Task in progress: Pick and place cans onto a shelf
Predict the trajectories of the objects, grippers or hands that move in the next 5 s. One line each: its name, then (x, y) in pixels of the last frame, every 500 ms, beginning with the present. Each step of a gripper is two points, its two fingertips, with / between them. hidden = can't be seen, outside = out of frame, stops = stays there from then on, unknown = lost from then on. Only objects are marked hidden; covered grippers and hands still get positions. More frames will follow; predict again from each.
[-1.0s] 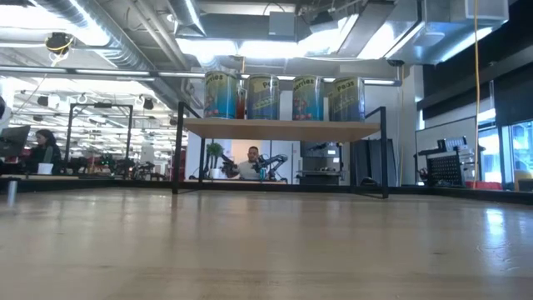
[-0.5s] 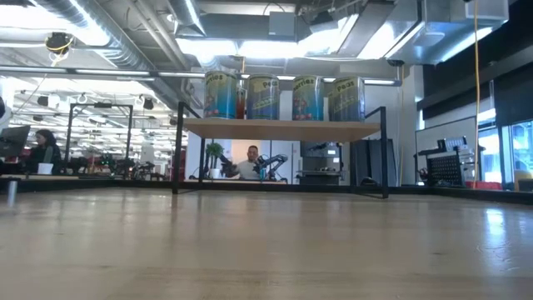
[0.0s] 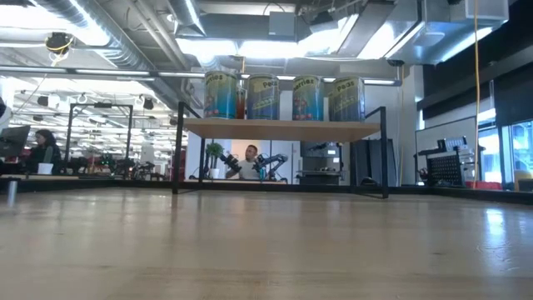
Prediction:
robot's left gripper: outside outside outside (128, 6)/(128, 6) (136, 41)/(136, 41) (138, 61)/(138, 61) (142, 78)/(142, 78) stops
robot's right gripper: outside outside outside outside outside (487, 38)/(486, 39) (488, 40)/(484, 41) stops

